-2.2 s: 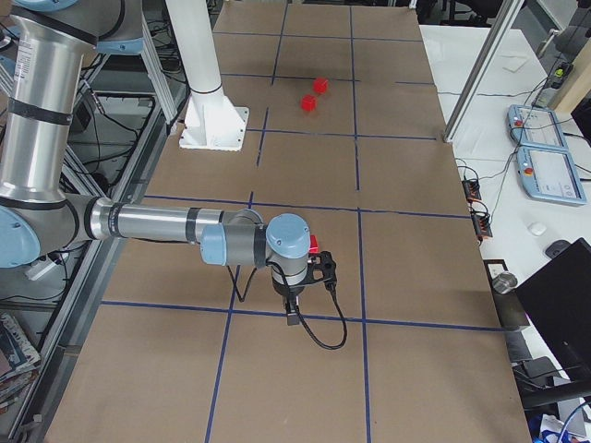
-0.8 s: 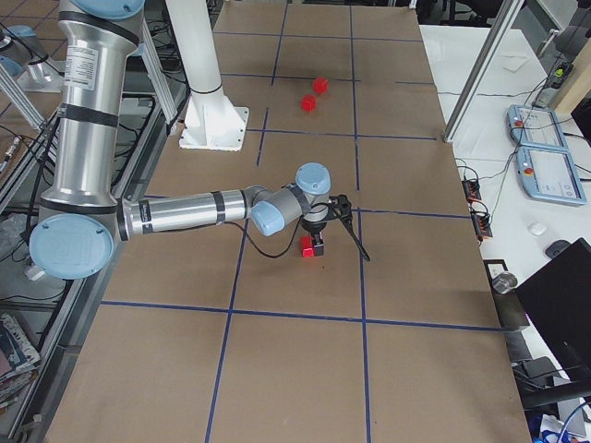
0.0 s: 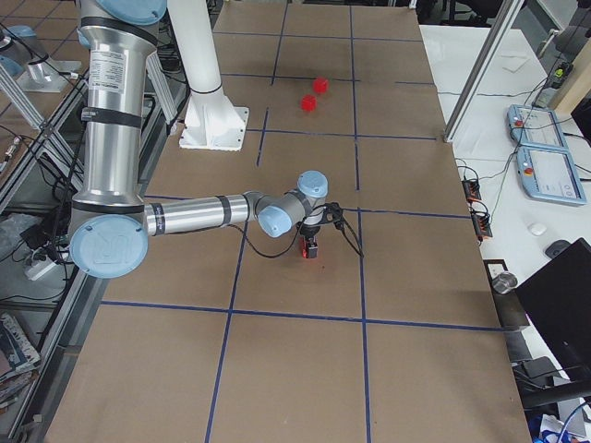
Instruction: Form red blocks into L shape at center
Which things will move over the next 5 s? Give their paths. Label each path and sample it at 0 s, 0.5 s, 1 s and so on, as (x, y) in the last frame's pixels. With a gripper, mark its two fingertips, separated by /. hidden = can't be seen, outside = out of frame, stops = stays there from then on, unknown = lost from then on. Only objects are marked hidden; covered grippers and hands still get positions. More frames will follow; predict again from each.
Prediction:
red cube block: (309, 246) (309, 246) (316, 216) (326, 172) (325, 142) (319, 121) (316, 124) (313, 126) (312, 127) (312, 127) hidden
robot's right gripper: (303, 235)/(309, 257) (302, 242)/(307, 257) (306, 228)/(309, 241) (321, 173)/(324, 184) (321, 134)/(321, 143) (314, 122)/(313, 130) (311, 126)/(310, 134) (309, 127)/(308, 136) (317, 112)/(316, 126) (342, 107)/(342, 123) (371, 147)/(376, 166)

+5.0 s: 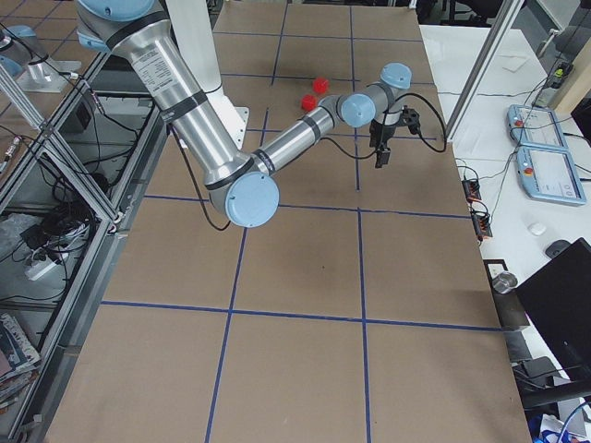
red cube block: (308, 102) (308, 102) (308, 102) (308, 102) (308, 102) (308, 102) (308, 102) (308, 102) (315, 105) (321, 107) (323, 113)
robot's left gripper: outside/(327, 5) outside/(338, 2) (347, 0)/(340, 8) (344, 22)/(337, 28) (330, 60)/(324, 68) (318, 85)/(313, 94) (316, 95)/(310, 105) (313, 100)/(307, 110) (314, 103)/(311, 109) (326, 106)/(325, 113) (332, 116)/(333, 124)
robot's right gripper: (371, 147)/(376, 166) (362, 206)/(374, 230) (315, 265)/(325, 295) (296, 280)/(301, 313) stops

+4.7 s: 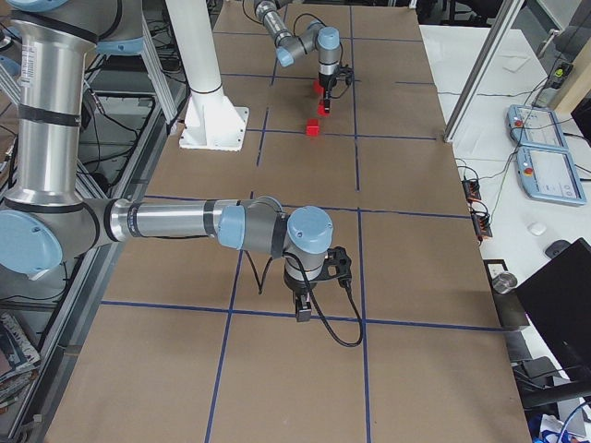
red cube block: (323, 108) (323, 115) (323, 123) (323, 127) stops
robot's left gripper: (329, 110)/(329, 117) (332, 120)/(333, 127) (326, 125)/(327, 132) (324, 126)/(325, 133) (324, 126)/(325, 133) (324, 126)/(325, 134) (323, 126)/(325, 134) (323, 126)/(325, 134) (323, 124)/(325, 135) (330, 113)/(332, 125) (336, 82)/(334, 93)

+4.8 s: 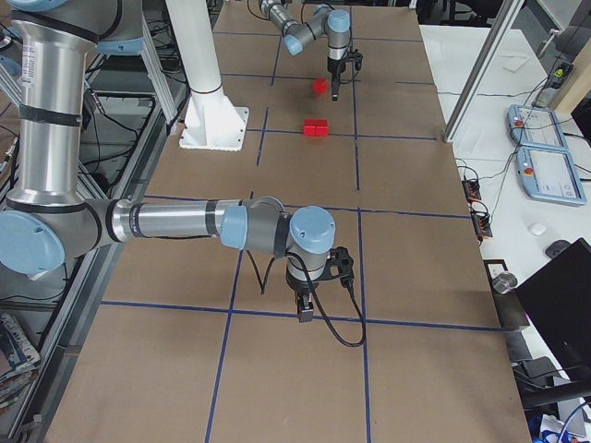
red cube block: (319, 86) (319, 86) (319, 86) (319, 86) (321, 86) (322, 86) (323, 87) (325, 89) (327, 91) (328, 96) (327, 107)
robot's left gripper: (335, 92)/(334, 103) (333, 71)/(328, 81) (330, 75)/(323, 83) (326, 80)/(319, 89) (324, 86)/(317, 95) (323, 90)/(319, 96) (328, 89)/(327, 95) (326, 90)/(331, 95) (324, 92)/(335, 95) (322, 98)/(333, 97) (319, 111)/(330, 109)

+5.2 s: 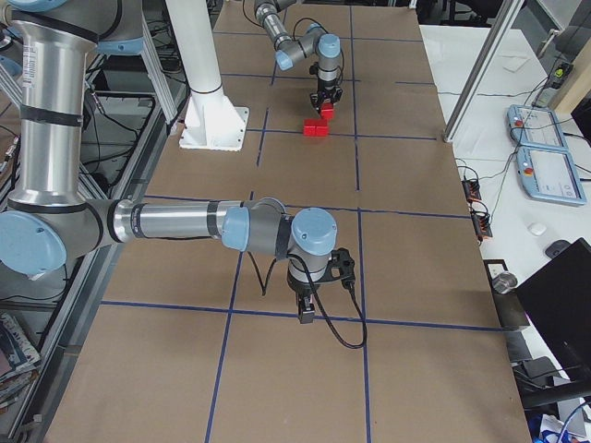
robot's left gripper: (319, 114)/(330, 111) (319, 120)/(330, 117) (317, 121)/(328, 118) (316, 121)/(328, 118) (315, 122)/(326, 119) (315, 122)/(326, 120) (314, 122)/(325, 120) (312, 122)/(327, 119) (310, 109)/(329, 107) (308, 82)/(328, 84) (319, 63)/(335, 69)

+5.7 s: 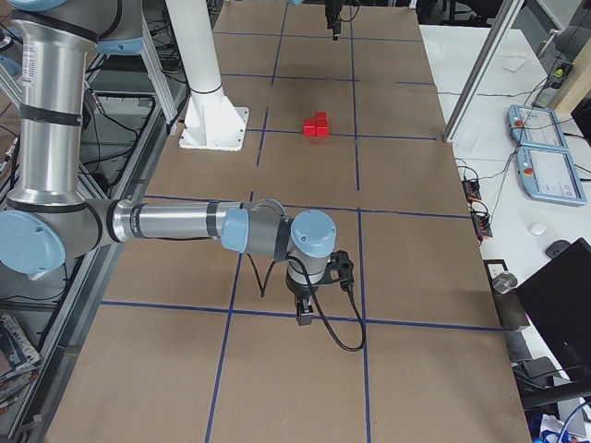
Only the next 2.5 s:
robot's left gripper: (328, 33)/(334, 43) (330, 10)/(330, 20) outside/(323, 7) outside/(321, 4) stops

